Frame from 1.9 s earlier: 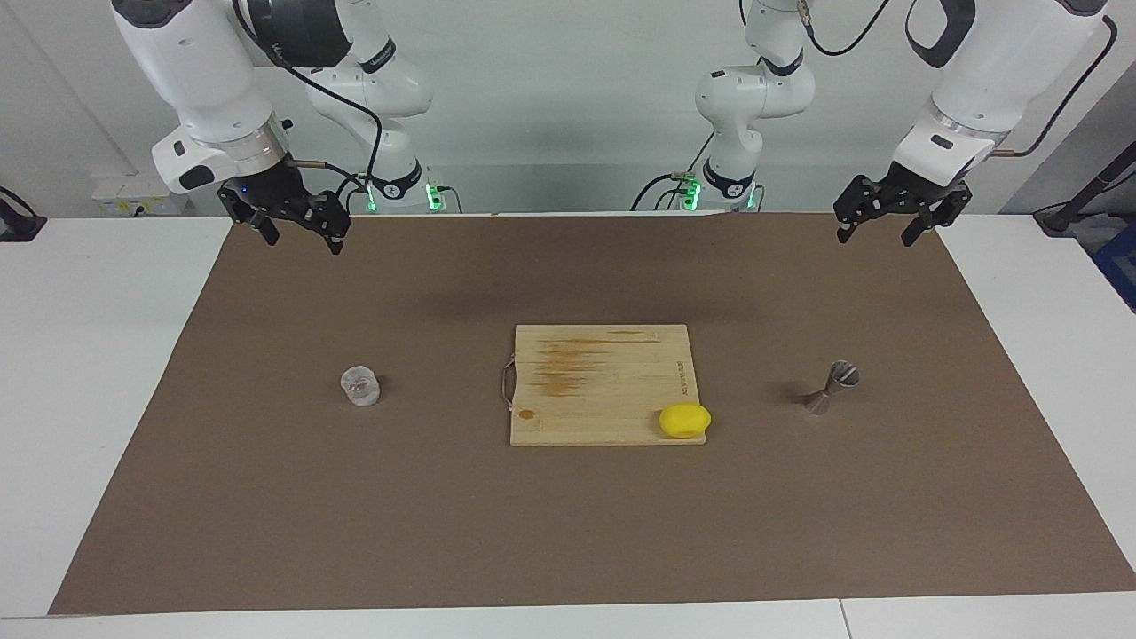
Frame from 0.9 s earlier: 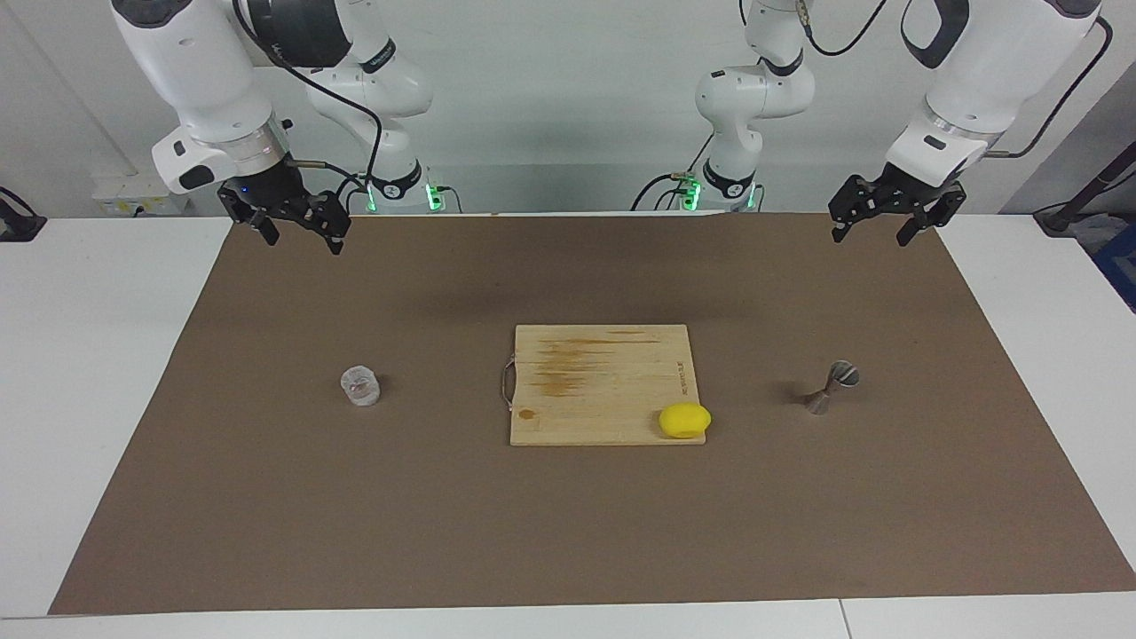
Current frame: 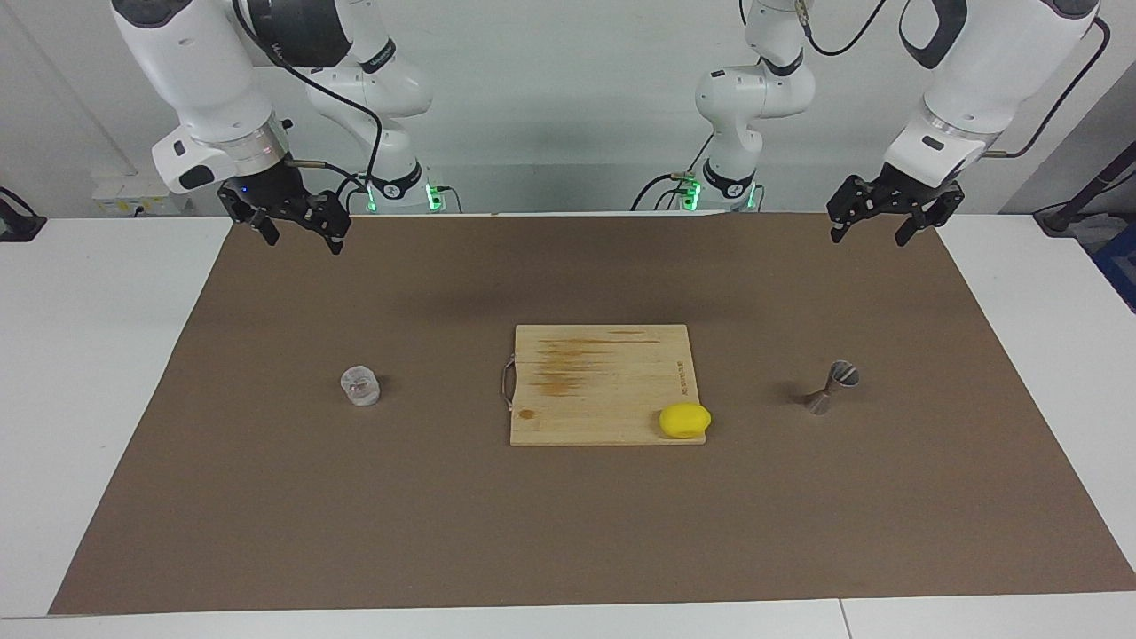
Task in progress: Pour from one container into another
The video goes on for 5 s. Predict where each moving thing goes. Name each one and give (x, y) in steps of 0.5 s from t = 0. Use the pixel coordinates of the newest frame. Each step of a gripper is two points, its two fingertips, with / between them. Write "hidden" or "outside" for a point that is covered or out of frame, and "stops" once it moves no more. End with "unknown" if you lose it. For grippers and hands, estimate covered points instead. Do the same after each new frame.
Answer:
robot's left gripper: (839, 237)/(899, 240) (826, 233)/(880, 230) (812, 244)/(853, 234) (837, 294)/(854, 268) (855, 333)/(850, 288) (872, 359)/(858, 311) (864, 379)/(851, 329) (867, 386)/(853, 337) (863, 396)/(849, 346) (861, 401)/(847, 351) (856, 402)/(843, 356)
robot's right gripper: (276, 240)/(336, 249) (276, 240)/(336, 249) (276, 240)/(335, 249) (269, 247)/(326, 256) (282, 245)/(322, 269) (298, 284)/(311, 321) (324, 310)/(324, 351) (343, 324)/(341, 366) (339, 337)/(333, 380) (333, 353)/(326, 395) (338, 369)/(332, 412)

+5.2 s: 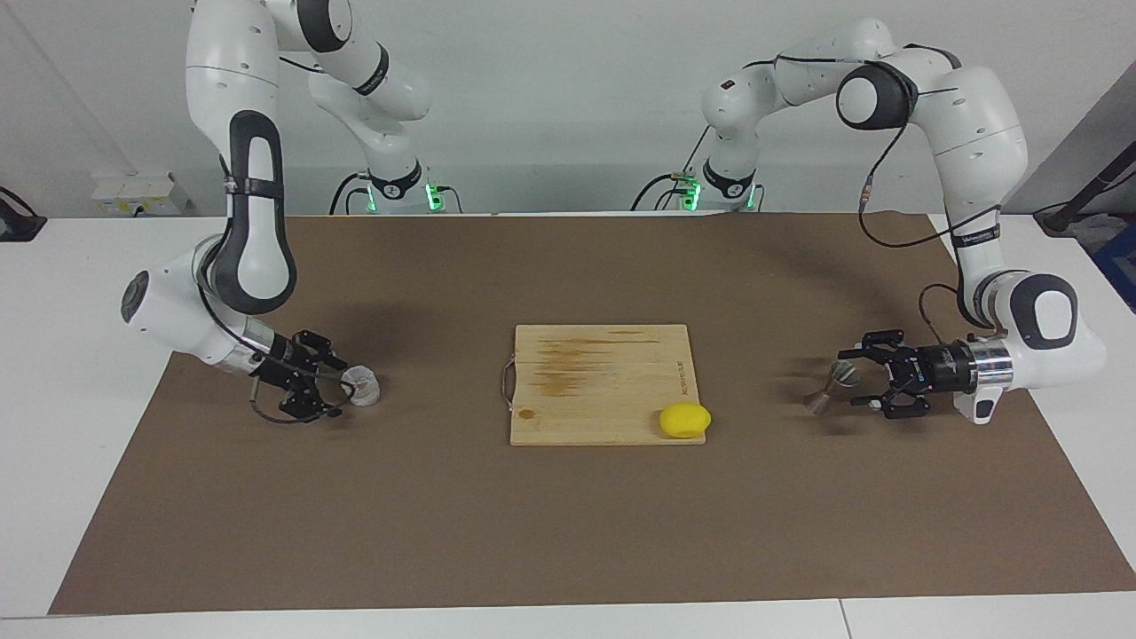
metal jigger: (832, 387) (832, 387) (832, 387) (832, 387) (831, 386) (827, 382) (810, 370) (712, 354) (635, 366) (564, 370) (554, 372)
robot's left gripper: (855, 400)/(842, 358) (853, 397)/(841, 362) (849, 394)/(840, 366) (848, 392)/(840, 367) (849, 392)/(840, 367) (846, 385)/(838, 360) (801, 355)/(795, 330) (710, 357)/(705, 331) (631, 374)/(624, 347) (559, 374)/(553, 348) (565, 381)/(558, 357)
robot's right gripper: (345, 370)/(340, 413) (355, 367)/(353, 409) (359, 366)/(356, 408) (364, 365)/(362, 407) (364, 365)/(363, 406) stops

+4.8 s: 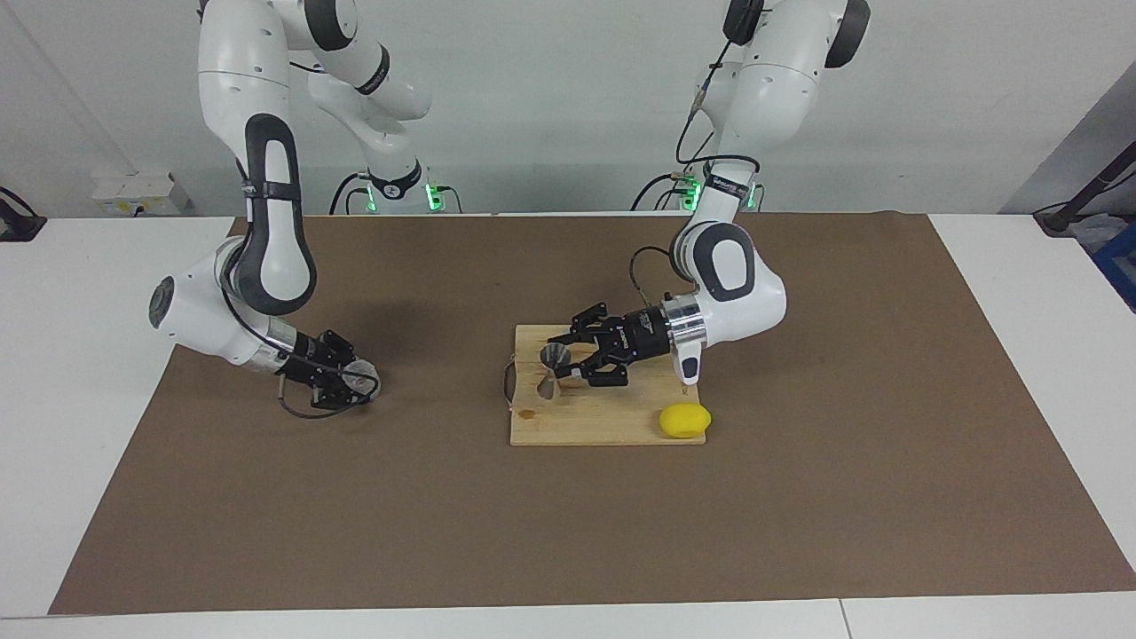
small clear glass: (360, 380) (364, 381) (368, 382) (368, 382) (367, 382) (369, 378) (392, 375) (415, 371) (469, 368) (513, 366) (516, 368)
robot's left gripper: (562, 379)/(555, 354) (561, 380)/(554, 356) (563, 382)/(556, 358) (560, 381)/(553, 357) (561, 385)/(551, 350) (550, 377)/(541, 336) (549, 351)/(543, 305) (611, 337)/(612, 293) (660, 319)/(670, 286) (693, 302)/(719, 282) (746, 282)/(793, 277)
robot's right gripper: (366, 374)/(365, 399) (368, 374)/(367, 397) (371, 376)/(370, 399) (371, 376)/(369, 399) (370, 375)/(368, 398) (380, 372)/(377, 396) (395, 369)/(391, 395) (425, 364)/(419, 390) (469, 356)/(466, 382) (509, 362)/(510, 386) (520, 360)/(526, 383)

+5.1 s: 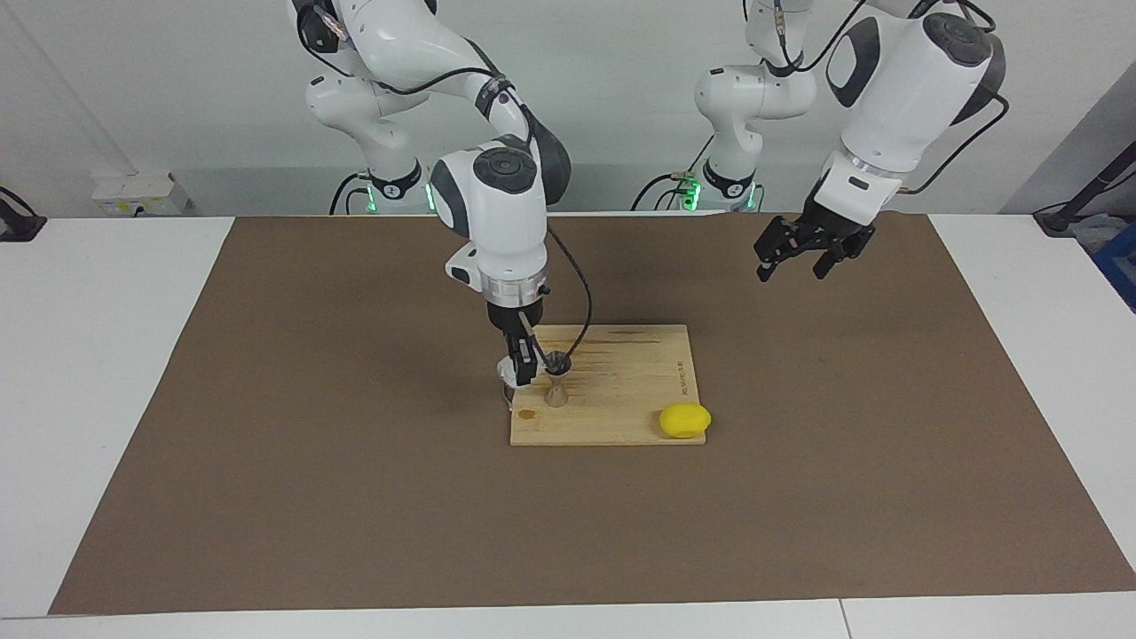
small clear glass: (517, 369) (515, 369) (521, 366) (524, 365) (527, 364) (527, 364) (526, 365) (519, 370) (513, 372) (466, 386) (401, 401)
robot's left gripper: (764, 277)/(815, 274) (831, 241)/(889, 240) (836, 239)/(897, 236) (832, 239)/(893, 237) (834, 246)/(895, 244) (834, 246)/(895, 245) (836, 247)/(897, 245) (836, 247)/(898, 245) (836, 247)/(897, 245) (836, 247)/(897, 245) (862, 248)/(923, 245)
robot's right gripper: (515, 360)/(522, 383) (519, 357)/(526, 379) (524, 357)/(534, 378) (522, 359)/(533, 380) (525, 358)/(536, 379) (524, 358)/(536, 379) (524, 358)/(534, 380) (525, 357)/(533, 380) (503, 366)/(506, 391) (442, 388)/(441, 414) (399, 394)/(395, 420)

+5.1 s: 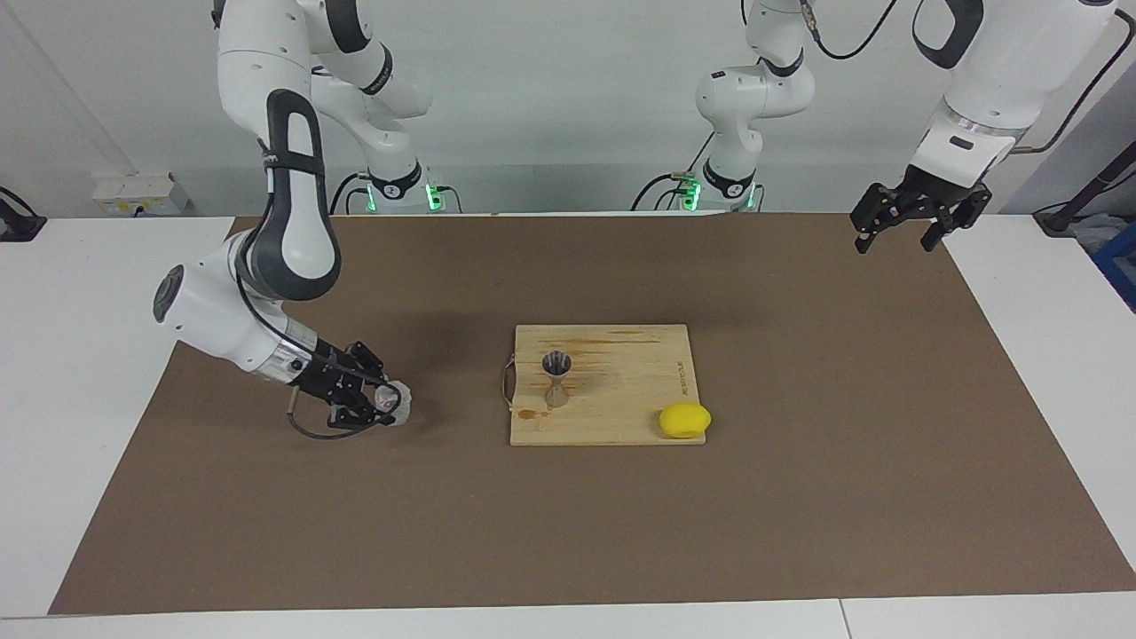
robot's right gripper: (396, 395)/(391, 421) (380, 403)/(373, 429) (381, 399)/(374, 425) (372, 383)/(360, 428) (338, 364)/(341, 403) (333, 353)/(372, 373) (303, 311)/(354, 324) (224, 255)/(283, 270) (241, 253)/(303, 263) (251, 252)/(312, 261) (254, 251)/(315, 260)

